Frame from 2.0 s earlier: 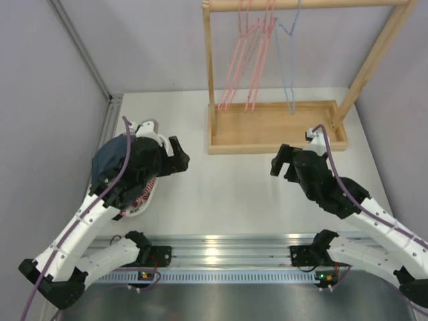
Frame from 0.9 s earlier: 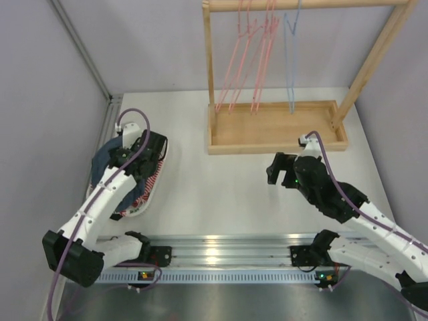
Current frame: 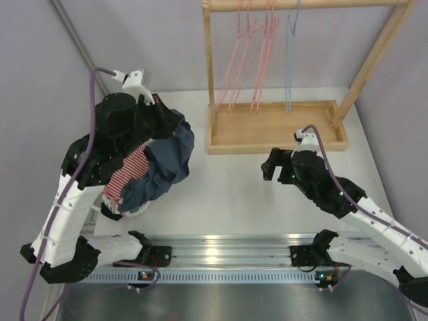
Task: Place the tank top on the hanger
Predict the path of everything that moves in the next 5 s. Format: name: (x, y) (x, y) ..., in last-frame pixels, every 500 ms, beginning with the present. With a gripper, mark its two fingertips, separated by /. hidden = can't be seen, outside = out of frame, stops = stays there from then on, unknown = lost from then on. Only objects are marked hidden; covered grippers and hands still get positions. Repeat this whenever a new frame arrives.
navy blue tank top: (160, 162) (191, 200) (217, 213) (216, 210) (227, 204) (256, 189) (273, 181) (261, 194) (258, 196) stops
robot's left gripper: (180, 117)/(180, 117) (226, 177)/(226, 177) (214, 192)/(234, 194) (207, 227)/(223, 234) (217, 237)/(217, 237) (287, 162)/(287, 162) (221, 155)/(221, 155) (202, 203)/(202, 203) (214, 164)/(214, 164) (203, 177)/(215, 175) (184, 204)/(198, 201)
robot's right gripper: (263, 166)/(287, 167) (251, 168)/(273, 166) (252, 186)/(274, 183) (258, 214)/(275, 211) (263, 215)/(265, 215) (293, 140)/(294, 140) (282, 140)/(282, 140) (256, 192)/(270, 191) (256, 198)/(270, 194) (252, 210)/(261, 207) (248, 211)/(257, 207)

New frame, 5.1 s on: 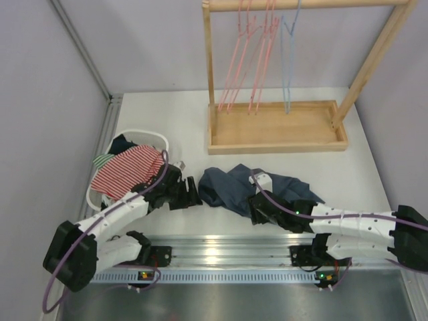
navy blue tank top: (257, 195) (257, 195) (255, 195) (252, 194) (253, 193) (248, 190) (238, 175) (240, 163) (242, 183) stops
robot's left gripper: (188, 206)/(202, 204) (202, 196)/(202, 196) (195, 161)/(195, 161) (190, 189)/(190, 189) (190, 190)/(190, 190) (187, 188)/(187, 188) (188, 97)/(188, 97) (187, 92)/(187, 92) (199, 185)/(199, 185) (208, 190)/(214, 189) (201, 174)/(215, 173)
robot's right gripper: (249, 213)/(258, 209) (255, 210)/(256, 210) (254, 174)/(257, 173) (241, 219)/(248, 216) (227, 225)/(237, 222) (237, 219)/(237, 219) (267, 128)/(267, 128) (274, 127)/(274, 127) (276, 187)/(276, 187) (266, 191)/(273, 192) (280, 169)/(297, 173)

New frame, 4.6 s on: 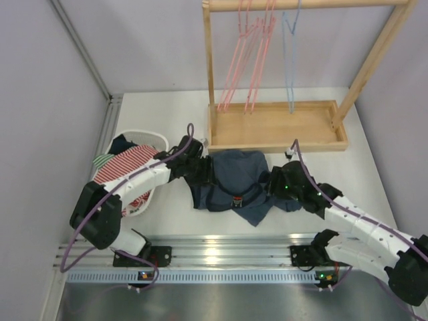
light blue wire hanger: (290, 59) (290, 59) (289, 59) (289, 59) (289, 59) (291, 58) (293, 58) (304, 55) (302, 107) (296, 151) (285, 180)
robot's left gripper: (207, 185)/(218, 184) (198, 174)/(212, 174) (191, 179)/(205, 179) (189, 181)/(203, 181) (189, 181)/(203, 181) (188, 182)/(202, 182) (187, 186)/(201, 186) (187, 187)/(201, 187) (187, 187)/(200, 187) (183, 195)/(196, 192) (202, 198)/(213, 199)
robot's right gripper: (266, 187)/(277, 189) (287, 159)/(305, 164) (307, 74)/(329, 79) (286, 58)/(304, 59) (285, 53)/(297, 54) (287, 56)/(291, 56) (293, 53)/(293, 53) (305, 47)/(305, 47) (308, 88)/(308, 88) (289, 175)/(289, 175) (280, 199)/(280, 199)

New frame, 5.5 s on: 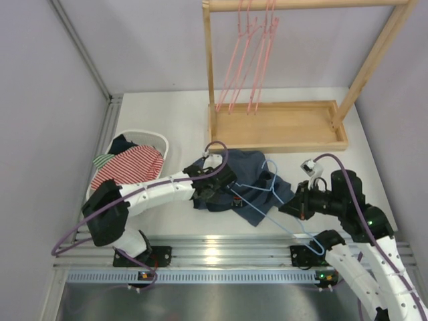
light blue wire hanger: (276, 207) (265, 214) (255, 214) (246, 210) (240, 210) (239, 210) (239, 211) (239, 211) (239, 211) (234, 208) (227, 204)
robot's left gripper: (206, 197)/(213, 197) (209, 197)/(209, 197) (211, 196)/(211, 196) (214, 191)/(214, 191) (212, 188)/(212, 188) (196, 199)/(204, 199) (196, 197)/(203, 194) (194, 199)/(199, 198) (196, 195)/(196, 195) (205, 195)/(205, 195) (210, 190)/(210, 190)
robot's right gripper: (279, 207)/(279, 207) (275, 213)/(275, 213) (260, 214)/(260, 214) (250, 210)/(250, 210) (243, 211)/(243, 211) (243, 211)/(243, 211) (243, 212)/(243, 212) (243, 212)/(243, 212) (243, 212)/(243, 212) (241, 217)/(241, 217) (230, 212)/(230, 212)

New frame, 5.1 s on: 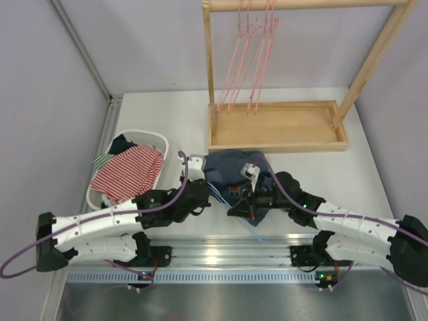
light blue wire hanger: (225, 203) (222, 202) (219, 200) (218, 198) (218, 198) (218, 198) (218, 194) (215, 191) (214, 189) (214, 189) (211, 186)
robot's left gripper: (210, 190)/(210, 190) (205, 196)/(212, 198) (192, 186)/(203, 192) (204, 190)/(214, 200) (209, 182)/(222, 191) (214, 181)/(222, 186) (212, 180)/(213, 180) (204, 174)/(206, 174) (202, 172)/(203, 172) (201, 172)/(203, 172) (196, 170)/(197, 171)
robot's right gripper: (228, 212)/(228, 212) (222, 208)/(222, 208) (221, 208)/(221, 208) (221, 208)/(221, 208) (221, 207)/(221, 207) (221, 208)/(221, 208) (221, 201)/(226, 196) (255, 187)/(264, 186) (261, 184)/(266, 185) (262, 182)/(267, 183) (268, 180)/(268, 180)

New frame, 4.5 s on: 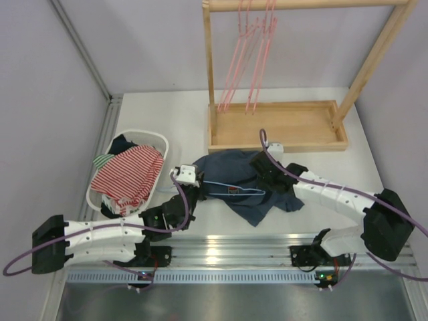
light blue wire hanger: (214, 189) (211, 186) (209, 186) (212, 185) (217, 182) (223, 178) (227, 176) (228, 178) (230, 178) (238, 177) (242, 178)
robot's left gripper: (201, 172)/(203, 172) (196, 170)/(197, 171) (196, 171)/(198, 171) (200, 171)/(202, 171) (213, 164)/(214, 164) (225, 156)/(226, 156) (228, 152)/(229, 152) (231, 154)/(232, 154) (231, 151)/(232, 152) (241, 148)/(242, 149) (245, 147)/(247, 148)
robot's right gripper: (262, 182)/(267, 183) (268, 180)/(268, 180) (269, 182)/(269, 182) (262, 175)/(262, 175) (260, 170)/(260, 170) (257, 172)/(257, 172) (264, 184)/(269, 183) (249, 177)/(260, 170) (234, 177)/(245, 166) (229, 168)/(236, 160) (233, 161)/(235, 158)

